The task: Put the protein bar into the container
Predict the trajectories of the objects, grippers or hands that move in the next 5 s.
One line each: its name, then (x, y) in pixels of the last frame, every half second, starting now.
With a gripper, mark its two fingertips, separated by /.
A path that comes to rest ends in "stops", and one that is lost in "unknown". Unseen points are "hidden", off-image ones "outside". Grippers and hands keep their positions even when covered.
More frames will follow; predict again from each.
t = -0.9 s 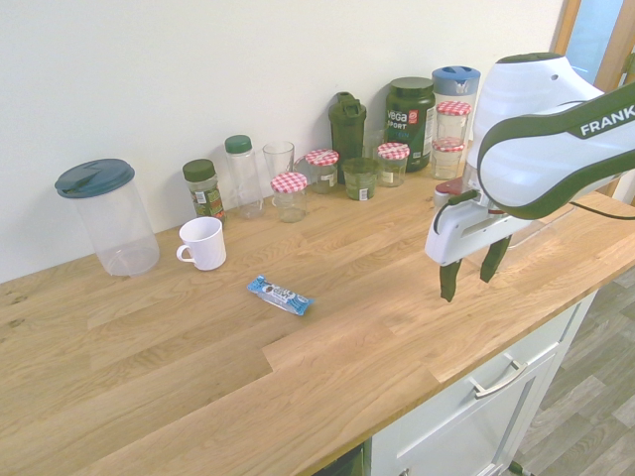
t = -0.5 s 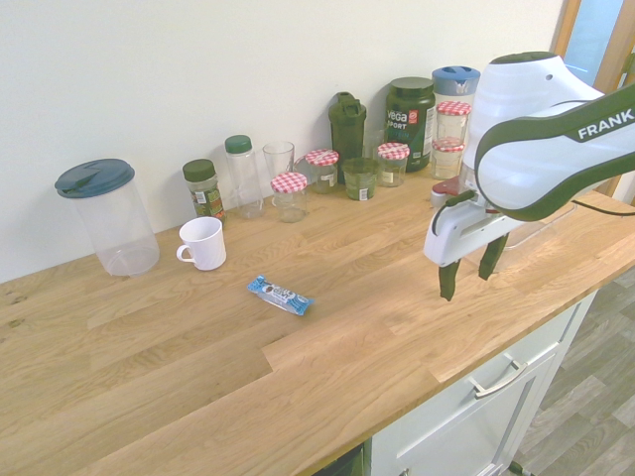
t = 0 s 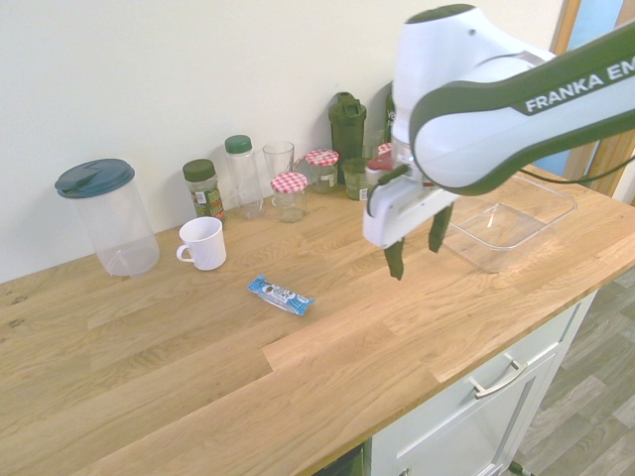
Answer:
blue and white protein bar: (280, 296) (280, 296) (280, 296) (280, 296) (280, 296) (280, 296) (280, 296) (280, 292) (292, 265) (360, 200) (443, 188)
robot gripper: (398, 279)/(434, 251) (312, 278)/(347, 247) (295, 289)/(328, 258) (283, 301)/(314, 270) (271, 312)/(300, 282) (270, 312)/(293, 286) (271, 310)/(287, 290) (275, 300)/(284, 289) (287, 272)/(294, 263) (355, 207)/(364, 198) (437, 194)/(446, 186)

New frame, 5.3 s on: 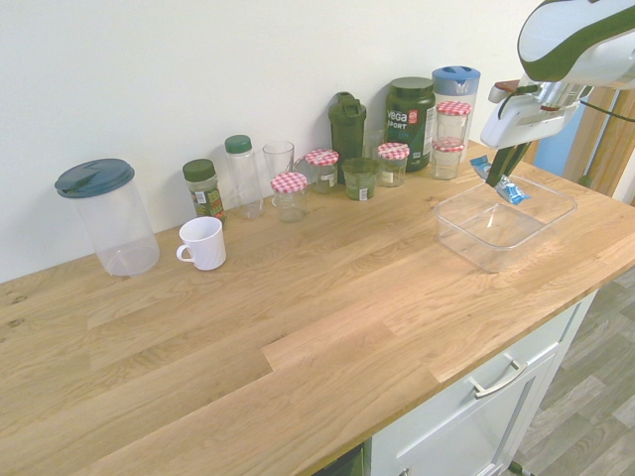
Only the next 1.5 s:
blue and white protein bar: (498, 180) (492, 195) (491, 209) (486, 223)
robot gripper: (491, 185)/(500, 178) (486, 200)/(494, 192) (484, 213)/(493, 205) (479, 227)/(488, 219)

